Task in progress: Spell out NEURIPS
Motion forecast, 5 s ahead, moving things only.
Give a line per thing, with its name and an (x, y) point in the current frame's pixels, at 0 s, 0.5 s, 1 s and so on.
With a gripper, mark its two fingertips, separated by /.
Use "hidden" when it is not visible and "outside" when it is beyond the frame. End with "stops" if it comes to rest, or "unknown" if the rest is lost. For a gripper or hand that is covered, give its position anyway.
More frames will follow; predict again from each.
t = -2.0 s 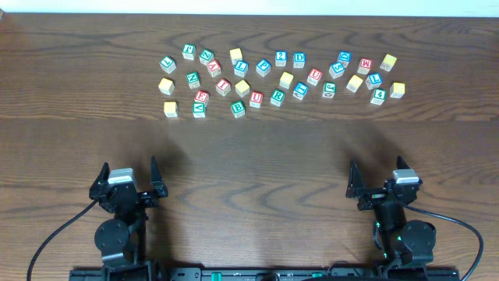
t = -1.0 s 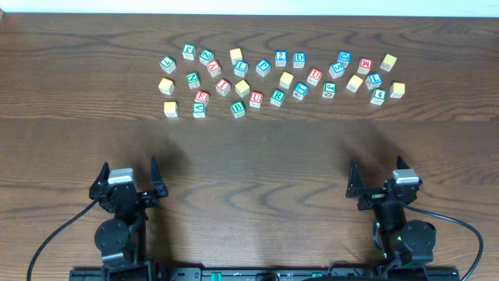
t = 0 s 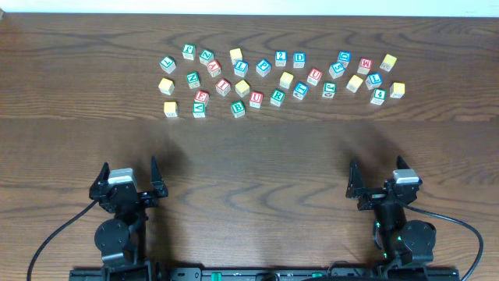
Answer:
robot's left gripper: (108, 164)/(151, 159) (108, 164)/(151, 159) (108, 164)/(151, 159) (108, 164)/(151, 159) (108, 164)/(151, 159) (106, 162)/(150, 156) (105, 162)/(149, 155) (92, 131)/(140, 126) (85, 95)/(135, 92) (111, 56)/(157, 59) (128, 58)/(170, 65)
robot's right gripper: (353, 161)/(395, 157) (353, 161)/(395, 157) (353, 161)/(395, 157) (353, 161)/(395, 157) (353, 161)/(395, 157) (355, 158)/(398, 153) (357, 156)/(401, 151) (364, 138)/(412, 132) (358, 101)/(405, 92) (344, 80)/(387, 70) (337, 68)/(376, 58)

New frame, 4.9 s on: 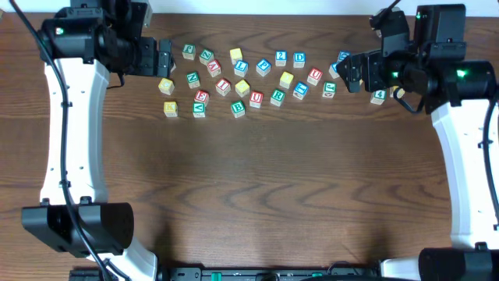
robot's left gripper: (128, 57)/(169, 64) (131, 40)/(172, 52) (156, 51)/(186, 68) (178, 64)/(195, 76) (180, 65)/(197, 77) (182, 69)/(198, 81) (183, 69)/(197, 80) (184, 70)/(198, 80) (187, 73)/(197, 81) (181, 75)/(192, 77) (177, 79)/(188, 77)

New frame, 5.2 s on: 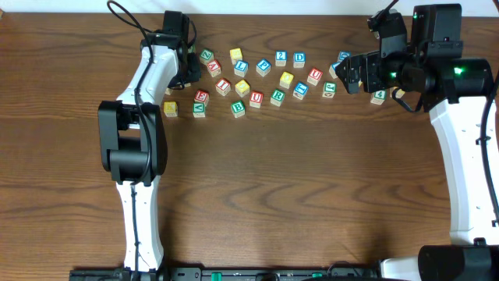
robot's left gripper: (176, 78)/(188, 76) (178, 78)/(187, 78) (179, 76)/(186, 75) (179, 55)/(189, 55) (220, 118)/(229, 119) (241, 140)/(250, 141) stops

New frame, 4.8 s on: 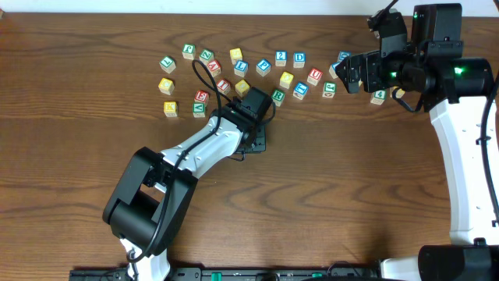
robot's left gripper: (244, 142)/(253, 142) (244, 141)/(252, 142) (238, 138)/(247, 139) (235, 137)/(250, 139) stops

